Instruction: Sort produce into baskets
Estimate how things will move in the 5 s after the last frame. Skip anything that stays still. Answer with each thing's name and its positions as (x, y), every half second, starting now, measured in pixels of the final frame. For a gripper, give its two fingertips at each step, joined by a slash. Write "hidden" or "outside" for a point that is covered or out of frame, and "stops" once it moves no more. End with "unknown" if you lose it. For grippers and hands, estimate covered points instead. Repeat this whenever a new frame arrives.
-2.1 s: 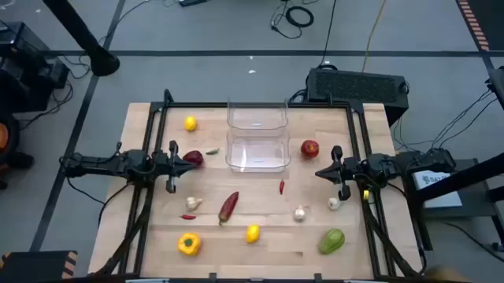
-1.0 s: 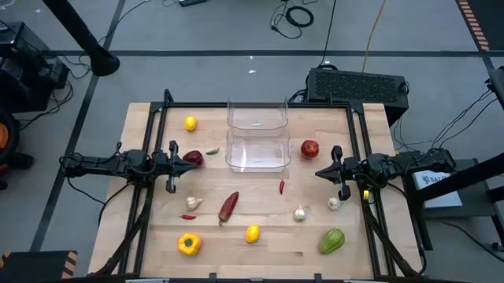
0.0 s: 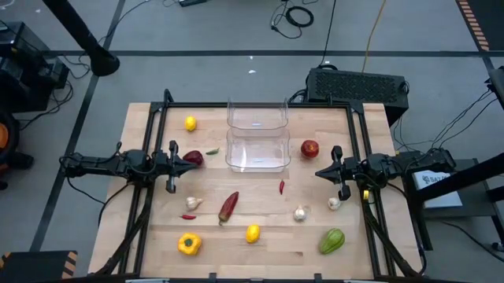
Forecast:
robot's left gripper: (197, 166)/(197, 166) (197, 166)/(197, 166) (197, 166)/(197, 166) (197, 166)/(197, 166) (197, 166)/(197, 166) (197, 166)/(197, 166) (197, 166)/(197, 166) (197, 166)/(197, 166) (191, 151)/(191, 151) (172, 133)/(172, 134) (181, 133)/(181, 134)

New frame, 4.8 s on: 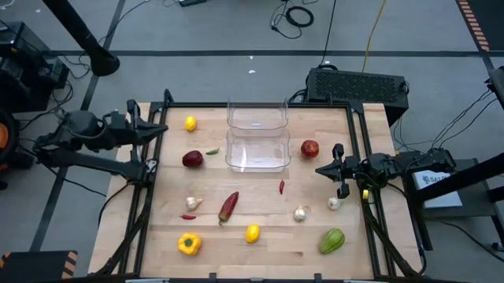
robot's left gripper: (171, 127)/(171, 127) (195, 144)/(195, 144) (205, 142)/(205, 143) (209, 144)/(209, 144) (216, 146)/(216, 146) (219, 144)/(219, 146) (202, 152)/(205, 157) (196, 144)/(200, 153) (198, 148)/(201, 157) (203, 149)/(204, 158) (202, 150)/(203, 159)
robot's right gripper: (315, 171)/(315, 171) (316, 164)/(316, 164) (327, 129)/(327, 129) (312, 147)/(312, 147) (312, 146)/(313, 144) (310, 145)/(311, 144) stops

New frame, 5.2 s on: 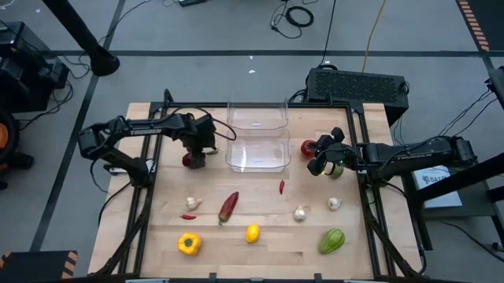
dark red round fruit: (193, 160) (191, 160) (189, 159) (187, 159) hidden (221, 115) (238, 105) (246, 102) (244, 108) (242, 114) (241, 117)
robot's left gripper: (202, 151)/(203, 159) (200, 151)/(201, 159) (198, 156)/(198, 157) (199, 155)/(199, 156) (207, 140)/(207, 140) (224, 106)/(224, 107) (239, 98)/(240, 98) (250, 95)/(250, 95) (246, 103)/(246, 103) (244, 109)/(245, 109) (241, 110)/(243, 112)
robot's right gripper: (307, 145)/(308, 144) (307, 145)/(308, 144) (307, 145)/(308, 144) (307, 145)/(308, 144) (307, 145)/(308, 144) (306, 145)/(307, 143) (305, 145)/(306, 143) (303, 148)/(304, 147) (299, 136)/(300, 134) stops

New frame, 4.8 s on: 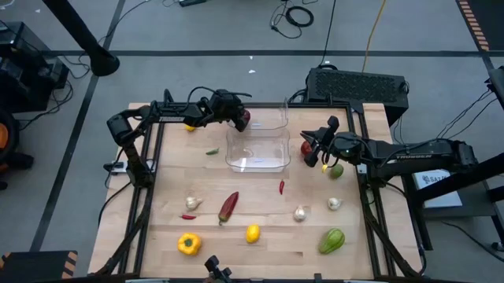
red-orange mango: (310, 149) (310, 149) (310, 149) (310, 149) (310, 149) (310, 149) (310, 148) (308, 143) (302, 123) (293, 107) (280, 100)
robot's left gripper: (242, 110)/(244, 112) (241, 106)/(244, 108) (230, 107)/(232, 111) (220, 126)/(222, 129) (216, 132)/(218, 135) (214, 129)/(216, 133) (214, 129)/(216, 133) (214, 129)/(216, 133) (214, 129)/(216, 133) (217, 130)/(219, 134) (218, 132)/(220, 136)
robot's right gripper: (300, 133)/(301, 132) (301, 134)/(301, 132) (301, 135)/(302, 134) (306, 142)/(308, 139) (306, 147)/(309, 142) (307, 146)/(310, 142) (308, 146)/(309, 144) (307, 144)/(307, 144) (299, 127)/(299, 127) (295, 100)/(295, 100) (279, 95)/(279, 95)

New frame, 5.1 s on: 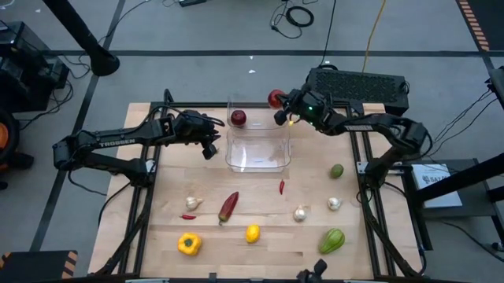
red-orange mango: (277, 99) (276, 106) (277, 106) (263, 116) (266, 113) (268, 113) (270, 117) stops
robot's left gripper: (218, 132)/(220, 136) (218, 136)/(219, 140) (217, 137)/(219, 140) (216, 138)/(217, 141) (215, 136)/(216, 139) (214, 136)/(216, 139) (205, 142)/(207, 145) (200, 145)/(202, 149) (196, 142)/(199, 146) (182, 131)/(193, 136) (178, 126)/(194, 131)
robot's right gripper: (277, 94)/(277, 94) (275, 102)/(275, 102) (276, 101)/(277, 101) (276, 99)/(278, 97) (288, 130)/(289, 127) (287, 142)/(288, 138) (288, 148)/(289, 145) stops

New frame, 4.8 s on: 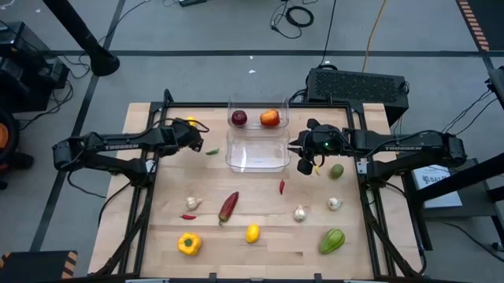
yellow lemon: (190, 123) hidden hidden hidden hidden hidden (214, 104) (232, 107) (249, 110) (252, 117) (253, 123)
robot's left gripper: (178, 130)/(193, 135) (178, 126)/(194, 131) (180, 125)/(196, 130) (183, 123)/(197, 127) (186, 121)/(196, 125) (189, 119)/(198, 124) (213, 99)/(223, 105) (242, 101)/(249, 109) (247, 108)/(254, 116) stops

